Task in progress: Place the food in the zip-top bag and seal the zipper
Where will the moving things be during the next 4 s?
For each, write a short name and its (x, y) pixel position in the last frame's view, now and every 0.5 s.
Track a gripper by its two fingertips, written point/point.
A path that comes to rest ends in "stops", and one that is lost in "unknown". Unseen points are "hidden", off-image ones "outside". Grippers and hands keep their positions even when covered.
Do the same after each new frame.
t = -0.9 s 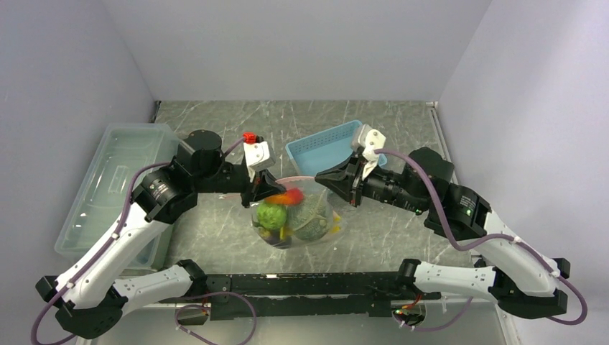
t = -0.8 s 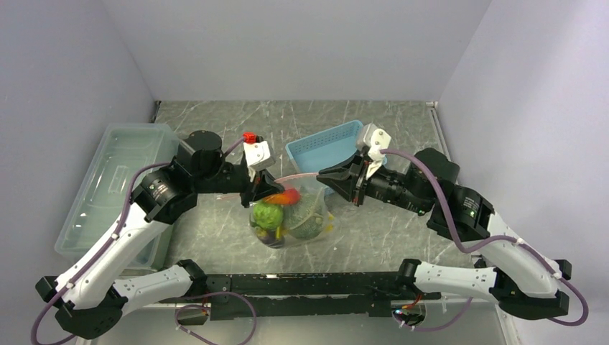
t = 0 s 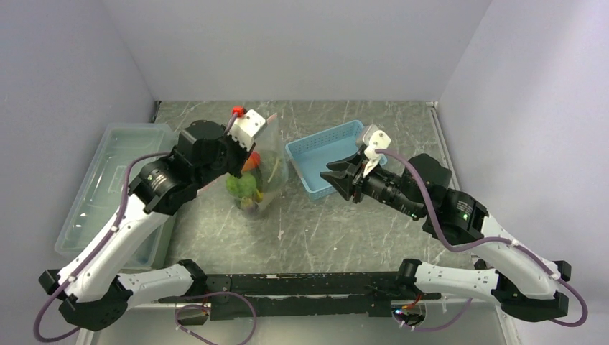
clear zip-top bag with toy food: (255, 171) (251, 166) (255, 169) (264, 183) (263, 195) (258, 189) (259, 194) (260, 202) (262, 208)
robot's left gripper: (251, 149)/(251, 149) (248, 135)/(248, 135) (254, 135)/(254, 135) (271, 168)/(271, 168) (273, 197)/(273, 197) (272, 198)/(272, 198) (266, 194)/(272, 197) (263, 183)/(285, 196) (254, 164)/(280, 176)
robot's right gripper: (321, 172)/(327, 164) (316, 183)/(321, 176) (324, 186)/(330, 178) (328, 187)/(334, 179) (327, 188)/(333, 180) (324, 190)/(333, 180) (321, 191)/(336, 176) (321, 189)/(340, 172) (331, 173)/(353, 161)

